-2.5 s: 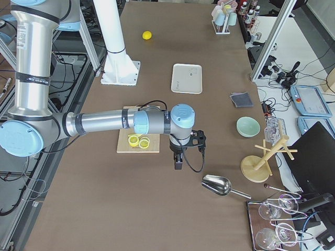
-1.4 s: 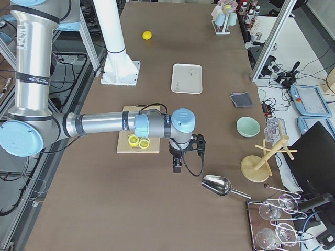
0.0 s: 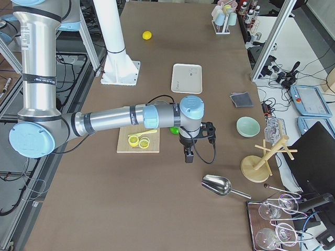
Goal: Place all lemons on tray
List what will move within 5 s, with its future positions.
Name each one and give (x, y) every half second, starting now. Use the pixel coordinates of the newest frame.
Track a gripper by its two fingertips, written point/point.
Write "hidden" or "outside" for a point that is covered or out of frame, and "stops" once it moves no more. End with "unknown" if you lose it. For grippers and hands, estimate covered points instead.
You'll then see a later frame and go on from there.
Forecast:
green lime: (175, 130) (175, 130) (175, 130) (175, 130) (175, 130) (175, 130) (175, 130) (175, 130) (176, 129) (179, 122) (182, 114)
robot's left gripper: outside outside outside (192, 1)/(193, 4) (191, 3)/(192, 6) (185, 6)/(187, 9) (182, 6)/(184, 9) (179, 8)/(181, 11) (178, 9)/(179, 13) (177, 9)/(178, 12) (172, 9)/(175, 12)
robot's right gripper: (184, 144)/(187, 161) (190, 139)/(192, 156) (194, 133)/(194, 149) (195, 123)/(194, 137) (192, 119)/(189, 131) (186, 119)/(183, 131) (181, 123)/(177, 134) (179, 123)/(175, 135) (177, 125)/(175, 134) (179, 121)/(177, 128) (184, 111)/(182, 118)

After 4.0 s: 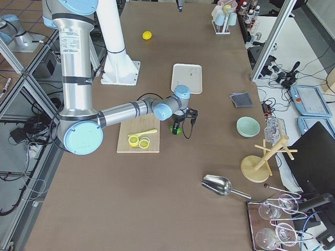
green lime: (175, 130) (179, 122) (182, 114) (184, 108) (185, 105) (185, 101) (185, 98) (185, 95) (185, 91) (185, 89) (186, 86)
robot's left gripper: (178, 9)/(179, 13) (177, 9)/(178, 12) (172, 9)/(175, 12) (166, 12)/(170, 15) (160, 21)/(165, 24) (155, 27)/(159, 31) (149, 29)/(154, 33) (147, 29)/(153, 34) (144, 31)/(149, 36) (142, 33)/(147, 38) (142, 34)/(147, 38)
robot's right gripper: (177, 124)/(175, 134) (179, 121)/(177, 128) (184, 111)/(182, 119) (186, 103)/(185, 110) (186, 99)/(185, 107) (186, 99)/(185, 107) (186, 95)/(185, 103) (185, 91)/(185, 98) (186, 88)/(186, 95) (186, 85)/(186, 92) (186, 84)/(186, 91)

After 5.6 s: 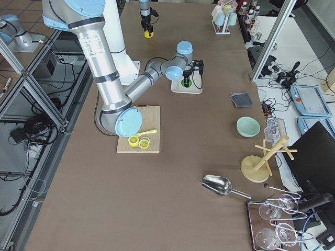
green lime: (186, 83) (187, 82) (188, 82) (189, 82) (190, 83) (190, 83) (191, 84) (191, 84) stops
yellow lemon: (149, 34) (160, 33) hidden hidden hidden hidden hidden hidden hidden (192, 70) (192, 70)
robot's left gripper: (145, 34)/(149, 37) (155, 31)/(159, 34) (171, 42)/(174, 44) (182, 53)/(185, 54) (189, 61)/(193, 63) (190, 65)/(194, 68) (188, 65)/(191, 69) (198, 45)/(200, 49) (205, 28)/(203, 33) (207, 13)/(205, 19) (201, 8)/(199, 13)
robot's right gripper: (187, 80)/(187, 87) (187, 78)/(187, 85) (188, 79)/(188, 86) (190, 81)/(190, 87) (191, 79)/(190, 86) (191, 81)/(191, 87) (195, 76)/(194, 86) (206, 76)/(205, 87) (207, 95)/(209, 108) (212, 118)/(215, 132) (203, 148)/(205, 164)

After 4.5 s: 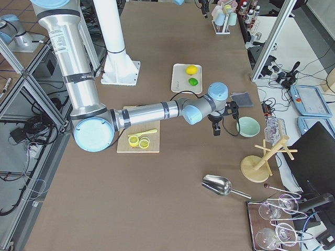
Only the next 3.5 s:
robot's left gripper: (207, 13)/(205, 19) (200, 8)/(198, 13) outside/(191, 1) outside stops
robot's right gripper: (212, 119)/(215, 133) (202, 149)/(205, 165) (182, 168)/(184, 186) (181, 162)/(182, 180) (186, 148)/(186, 165) stops

